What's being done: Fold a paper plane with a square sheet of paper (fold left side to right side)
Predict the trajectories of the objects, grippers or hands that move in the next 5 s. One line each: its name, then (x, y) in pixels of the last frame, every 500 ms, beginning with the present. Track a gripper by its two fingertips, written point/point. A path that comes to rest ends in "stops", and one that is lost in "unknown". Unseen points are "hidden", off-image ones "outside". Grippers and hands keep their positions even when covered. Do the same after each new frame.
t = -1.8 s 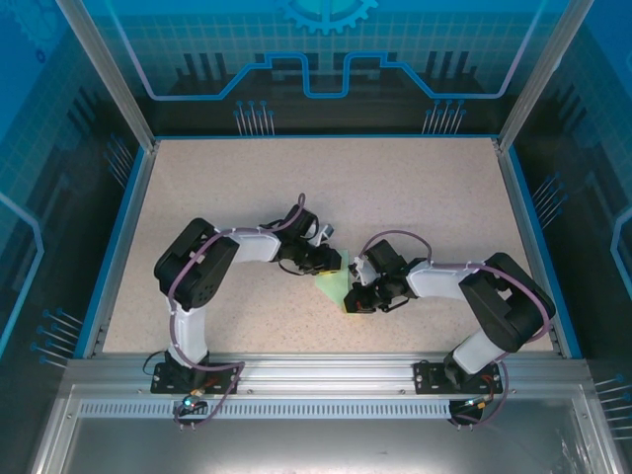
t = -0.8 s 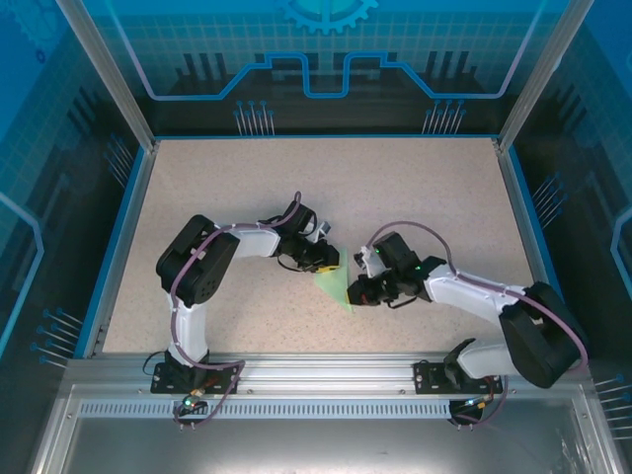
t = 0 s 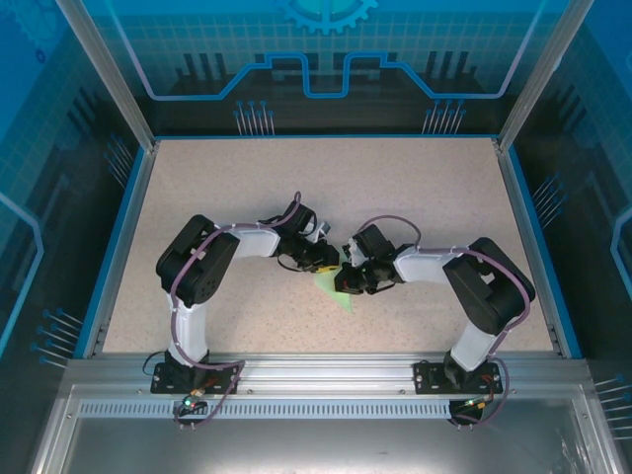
light green folded paper: (333, 276) (333, 276) (333, 276) (334, 275) (335, 275) (338, 271) (341, 233) (346, 177) (345, 183) (345, 189) (343, 200)
robot's left gripper: (333, 268)/(338, 266) (333, 268)/(338, 266) (328, 251)/(340, 246) (321, 267)/(332, 262) (333, 277)/(343, 271) (344, 279)/(348, 276) (349, 235)/(349, 235) (347, 189)/(347, 189) (354, 196)/(354, 196) (350, 203)/(353, 203) (286, 202)/(305, 208)
robot's right gripper: (336, 289)/(336, 289) (347, 304)/(347, 304) (350, 290)/(361, 289) (365, 280)/(386, 277) (369, 281)/(391, 279) (368, 282)/(393, 281) (378, 254)/(394, 262) (362, 228)/(367, 229) (345, 222)/(347, 221) (351, 229)/(351, 229) (364, 241)/(364, 241)

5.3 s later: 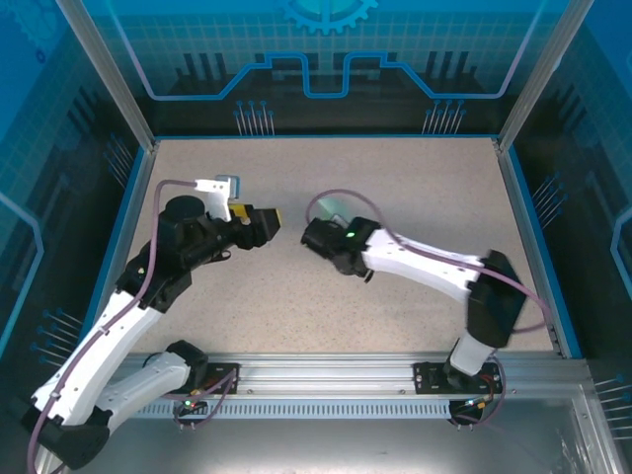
light green folded paper: (338, 214) (352, 241) (351, 248) (351, 251) (351, 254) (348, 261) (346, 266) (346, 269) (346, 271) stops
robot's left gripper: (253, 207)/(279, 211) (244, 216)/(271, 217) (257, 225)/(285, 224) (308, 253)/(326, 245) (336, 249)/(348, 243) (342, 250)/(343, 250) (339, 254)/(339, 254) (340, 255)/(340, 255) (337, 258)/(340, 257) (324, 263)/(340, 271) (336, 287)/(355, 300)
robot's right gripper: (369, 245)/(369, 245) (370, 265)/(371, 260) (343, 306)/(361, 273) (355, 278)/(385, 264) (362, 272)/(388, 269) (364, 264)/(388, 261) (357, 248)/(368, 250) (355, 250)/(359, 252) (358, 252)/(358, 252) (359, 257)/(359, 257) (361, 262)/(361, 262)

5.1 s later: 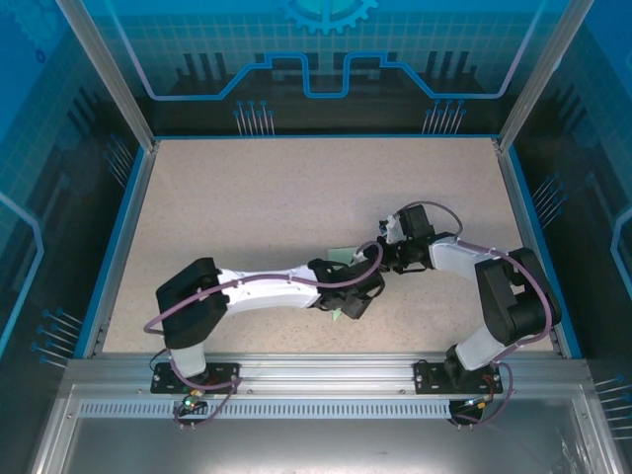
light green folded paper: (345, 276) (345, 276) (346, 275) (346, 275) (347, 271) (348, 266) (347, 264) (344, 263) stops
robot's left gripper: (338, 288)/(358, 302) (338, 291)/(350, 301) (342, 295)/(346, 298) (345, 297)/(346, 298) (347, 290)/(348, 290) (352, 281)/(352, 281) (350, 280)/(350, 280) (344, 279)/(344, 279) (344, 276)/(344, 276) (341, 277)/(342, 276) (338, 275)/(342, 272)
robot's right gripper: (361, 262)/(361, 262) (360, 262)/(360, 262) (359, 261)/(359, 261) (364, 239)/(379, 246) (384, 245)/(408, 254) (381, 258)/(403, 265) (364, 269)/(385, 273) (351, 264)/(368, 268) (348, 257)/(362, 261) stops

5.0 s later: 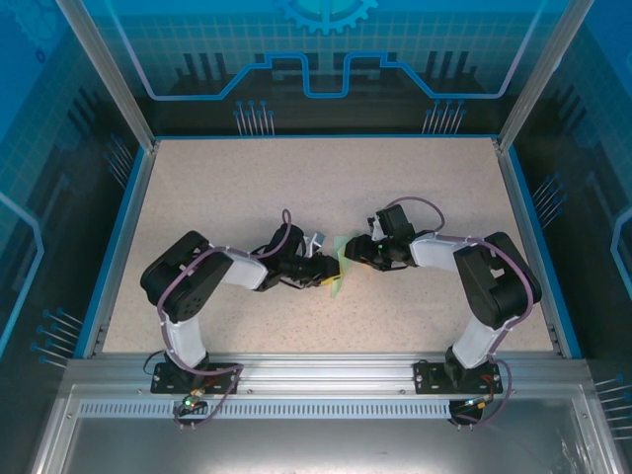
robot's left gripper: (338, 276)/(342, 273) (338, 265)/(344, 261) (337, 261)/(337, 261) stops
robot's right gripper: (346, 255)/(359, 260) (346, 255)/(359, 260) (344, 248)/(360, 254) (336, 224)/(359, 236) (334, 224)/(357, 237) (331, 227)/(354, 239) (329, 229)/(354, 240) (328, 230)/(354, 240) (328, 230)/(354, 240) (336, 224)/(360, 233) (342, 240)/(342, 240)

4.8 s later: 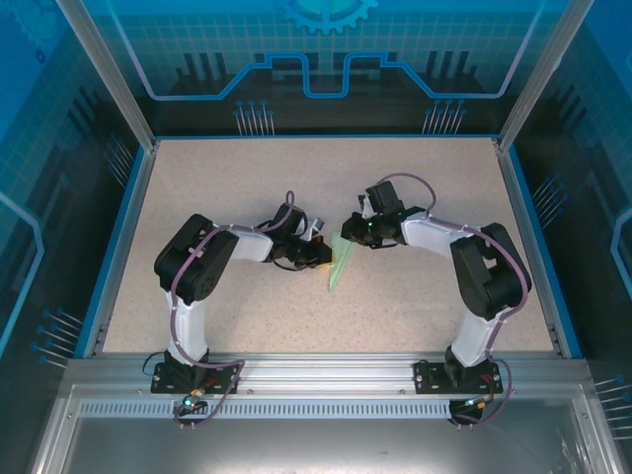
robot's left gripper: (333, 262)/(333, 262) (333, 262)/(333, 262) (333, 262)/(333, 262) (333, 262)/(334, 262) (327, 256)/(332, 254) (339, 274)/(344, 272) (339, 281)/(344, 278) stops
robot's right gripper: (343, 235)/(346, 236) (342, 244)/(342, 244) (344, 247)/(344, 247) (346, 250)/(346, 250) (346, 250)/(346, 250) (345, 250)/(345, 250) (345, 250)/(345, 250) (347, 250)/(347, 250) (341, 251)/(341, 251) (341, 260)/(341, 260) (343, 256)/(343, 256)

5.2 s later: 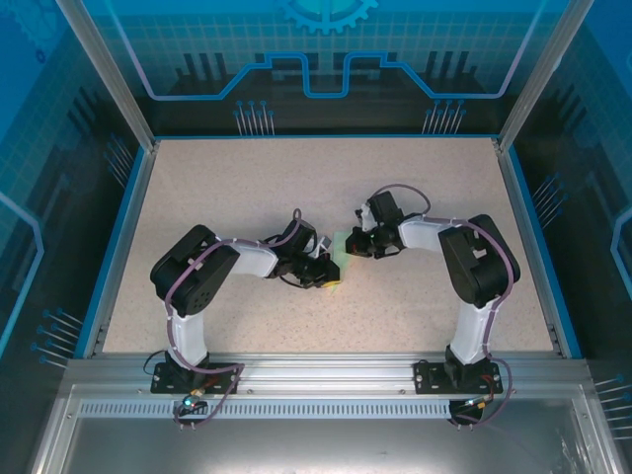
light green folded paper: (342, 255) (353, 239) (349, 243) (344, 249) stops
robot's left gripper: (339, 282)/(340, 282) (339, 282)/(340, 282) (335, 276)/(339, 274) (345, 264)/(351, 262) (340, 265)/(345, 262) (339, 266)/(343, 265) stops
robot's right gripper: (347, 250)/(348, 250) (360, 233)/(360, 233) (359, 235)/(359, 235) (350, 243)/(350, 243) (350, 243)/(350, 243) (351, 244)/(351, 244) (352, 241)/(352, 241) (355, 240)/(355, 240) (359, 236)/(359, 236) (376, 221)/(376, 221) (348, 238)/(348, 238)

